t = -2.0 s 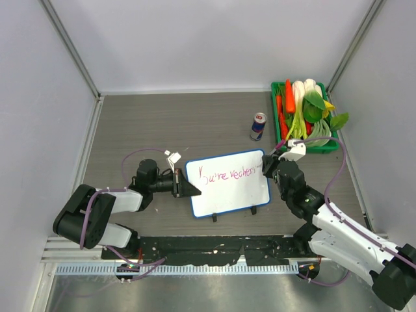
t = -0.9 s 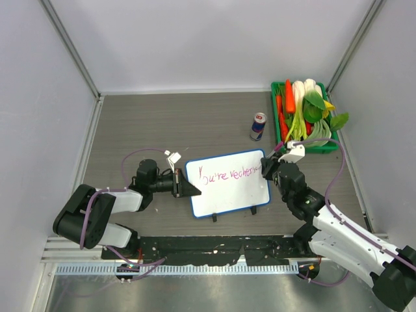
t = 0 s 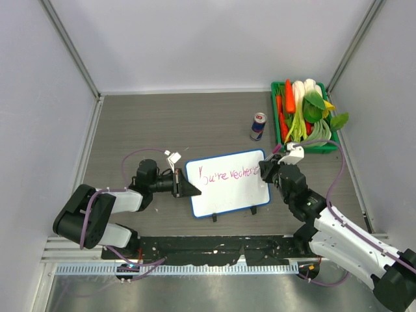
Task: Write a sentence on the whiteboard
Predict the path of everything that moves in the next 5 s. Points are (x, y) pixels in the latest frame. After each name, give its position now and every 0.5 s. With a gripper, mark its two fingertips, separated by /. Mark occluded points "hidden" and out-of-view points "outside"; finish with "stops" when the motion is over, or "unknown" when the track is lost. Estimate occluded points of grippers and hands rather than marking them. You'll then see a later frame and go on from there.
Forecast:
marker with magenta cap: (268, 158) (274, 157) (274, 158) (275, 157) (276, 156) (277, 155) (253, 161) (230, 168) (211, 174) stops
robot's right gripper: (262, 162)/(264, 163) (268, 161)/(270, 161) (269, 162)/(270, 162) (267, 160)/(269, 160) (271, 159)/(273, 160) (271, 158)/(273, 158) (246, 162)/(248, 162) (215, 174)/(217, 173) (206, 178)/(208, 177) stops

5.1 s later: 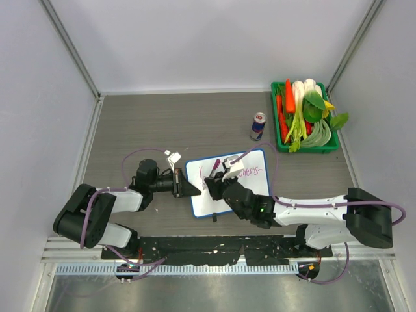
marker with magenta cap: (211, 174) (215, 173) (222, 170) (218, 173) (217, 172) (217, 172) (216, 173) stops
robot's right gripper: (207, 178)/(209, 178) (209, 177)/(211, 177) (217, 173)/(218, 172) (213, 177)/(215, 177) (212, 176)/(214, 175) (212, 175)/(214, 175) (211, 177)/(213, 176) (211, 180)/(213, 180) (211, 180)/(213, 180) (213, 179)/(214, 179) (214, 178)/(216, 177)

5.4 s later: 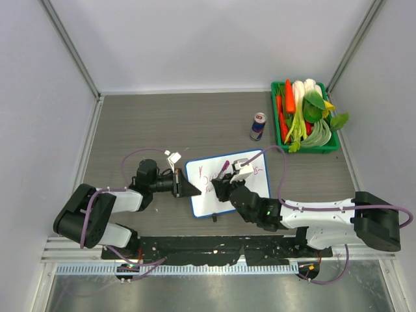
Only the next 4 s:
marker with magenta cap: (219, 175) (221, 174) (221, 175) (222, 174) (223, 172) (219, 170) (221, 173) (224, 172) (228, 170)
robot's right gripper: (214, 180)/(216, 179) (215, 179)/(217, 179) (216, 179)/(218, 179) (216, 179)/(218, 178) (219, 175)/(221, 175) (215, 174)/(217, 173) (216, 178)/(218, 178) (220, 178)/(222, 178) (223, 174)/(225, 174)

